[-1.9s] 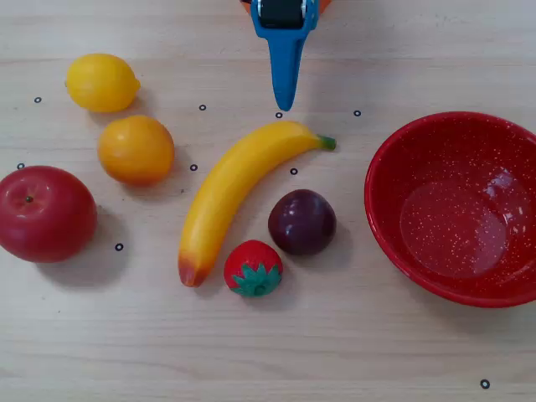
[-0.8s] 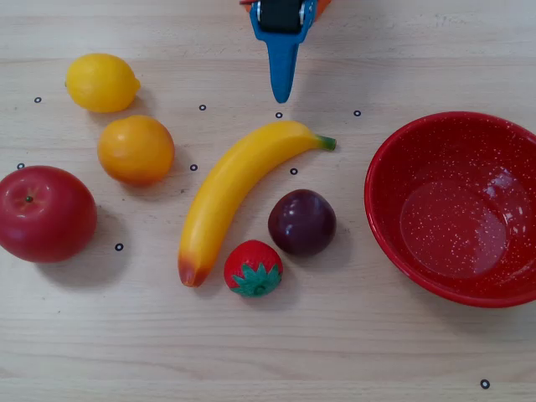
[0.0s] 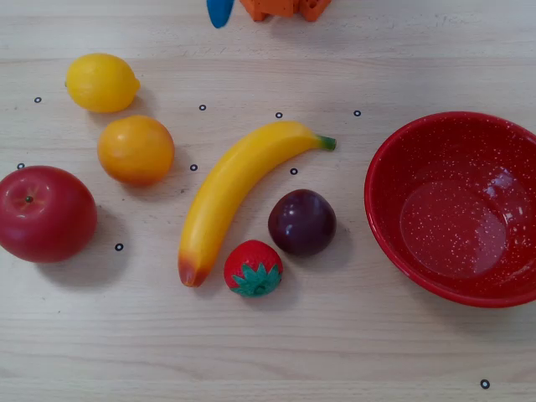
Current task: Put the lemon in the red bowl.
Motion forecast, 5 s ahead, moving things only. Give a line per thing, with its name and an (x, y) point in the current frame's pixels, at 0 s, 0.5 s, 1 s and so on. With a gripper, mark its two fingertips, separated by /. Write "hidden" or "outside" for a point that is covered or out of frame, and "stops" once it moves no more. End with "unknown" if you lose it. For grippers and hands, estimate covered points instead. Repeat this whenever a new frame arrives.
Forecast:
blue gripper: (219, 26)/(221, 23) (155, 12)/(162, 6) (109, 23)/(116, 16) (84, 66)/(106, 18) (59, 82)/(97, 13) (50, 74)/(97, 9) (62, 92)/(105, 24) (71, 113)/(109, 43) (81, 130)/(114, 57) (85, 138)/(116, 62) (87, 144)/(116, 65)

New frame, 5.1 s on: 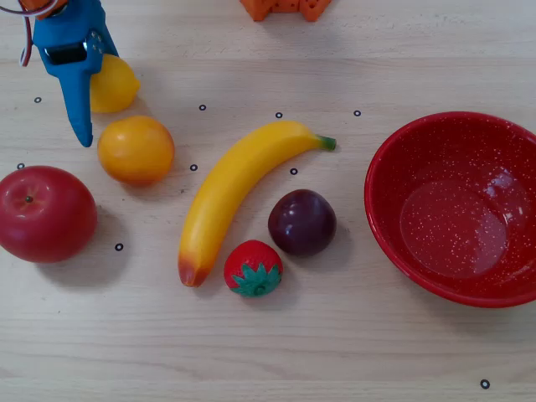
yellow lemon: (102, 83) (102, 83) (103, 76) (101, 71) (99, 67) (145, 73) (262, 95) (379, 118) (459, 138) (480, 165) (501, 212)
blue gripper: (87, 145)/(116, 65) (100, 137)/(116, 65) (104, 129)/(116, 64) (101, 121)/(114, 57) (99, 113)/(112, 51) (150, 117)/(152, 57) (282, 138)/(256, 83) (415, 159)/(359, 109) (504, 175)/(429, 131) (510, 176)/(443, 145) (492, 170)/(451, 150)

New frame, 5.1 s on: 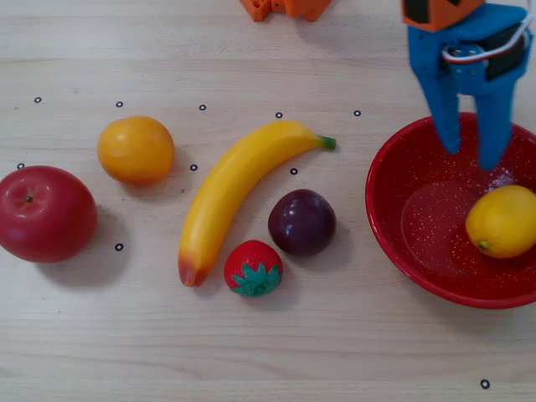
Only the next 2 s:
blue gripper: (488, 168)/(452, 152) (334, 105)/(332, 99) (285, 100)/(286, 95) (290, 104)/(291, 99) (296, 108)/(296, 103)

